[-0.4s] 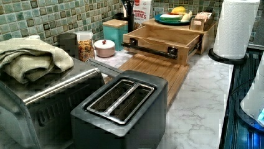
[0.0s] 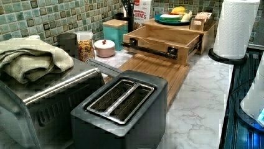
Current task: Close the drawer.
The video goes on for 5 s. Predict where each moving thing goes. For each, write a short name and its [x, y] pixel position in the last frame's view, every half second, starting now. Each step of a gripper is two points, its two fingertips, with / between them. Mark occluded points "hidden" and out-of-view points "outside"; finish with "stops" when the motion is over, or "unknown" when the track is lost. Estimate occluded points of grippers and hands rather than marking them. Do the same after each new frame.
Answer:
wooden drawer with black handle: [163, 43] [163, 43] [163, 43] [163, 43] [163, 43] [163, 43] [167, 41] [172, 37] [178, 34] stops
black robot gripper: [131, 17]/[128, 15] [132, 30]/[130, 28] [134, 44]/[131, 42] [135, 55]/[133, 53] [139, 56]/[137, 54] [141, 56]/[138, 55] [147, 52]/[144, 51] [154, 47]/[152, 46] [162, 42]/[160, 41] stops

